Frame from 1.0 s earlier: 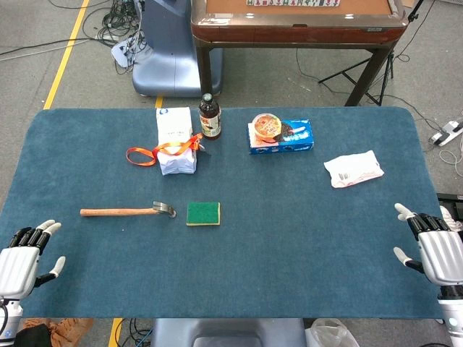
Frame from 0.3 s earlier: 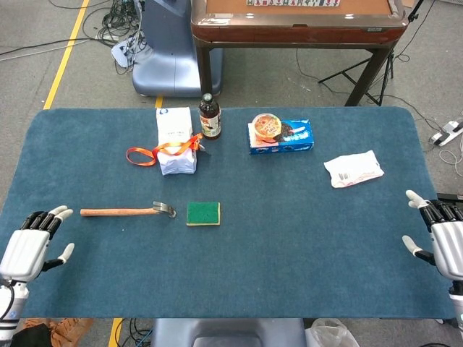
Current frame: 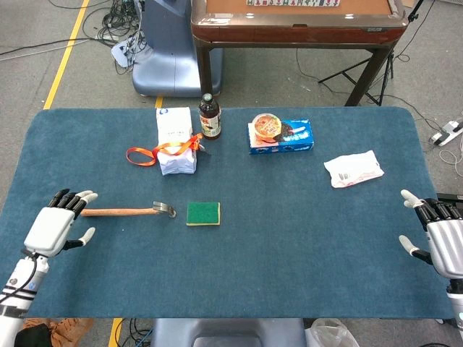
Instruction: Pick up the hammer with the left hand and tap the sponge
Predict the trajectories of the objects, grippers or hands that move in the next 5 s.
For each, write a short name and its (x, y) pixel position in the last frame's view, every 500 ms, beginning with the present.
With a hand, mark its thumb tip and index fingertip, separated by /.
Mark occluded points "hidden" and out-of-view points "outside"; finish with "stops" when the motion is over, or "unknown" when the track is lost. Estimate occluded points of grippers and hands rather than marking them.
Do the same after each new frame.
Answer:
claw hammer with wooden handle: (130, 211) (130, 211) (130, 211) (130, 211) (130, 211) (130, 211) (130, 211) (130, 211) (130, 210) (128, 204) (136, 199)
left robot hand: (93, 228)/(96, 195) (127, 219)/(135, 189) (137, 220)/(144, 196) (140, 219)/(145, 200) (143, 220)/(146, 204) (144, 221)/(148, 206) (144, 219)/(148, 207) (144, 218)/(148, 207) (144, 215)/(148, 206) (148, 209)/(151, 200) (158, 205)/(162, 195)
right robot hand: (401, 236)/(402, 191) (407, 241)/(409, 194) (412, 244)/(415, 197) (417, 246)/(422, 200) stops

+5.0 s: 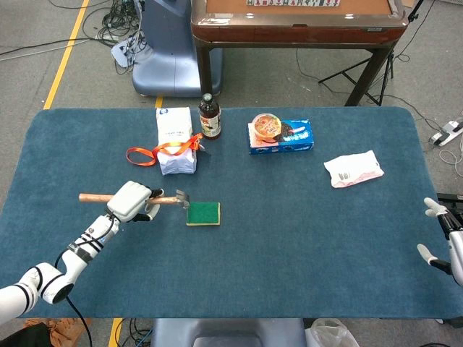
claw hammer with wooden handle: (136, 199) (155, 202) (160, 196) (160, 188) (160, 197) (163, 204) (162, 194) (151, 204) (153, 205) (143, 198) (140, 200)
left robot hand: (158, 205)/(162, 195) (175, 209)/(180, 198) (173, 201)/(178, 189) (170, 191)/(174, 180) (178, 201)/(182, 191) (182, 209)/(186, 199) (169, 197)/(176, 191) (173, 208)/(177, 198) (174, 207)/(178, 198) (164, 201)/(168, 191) (154, 201)/(160, 176)

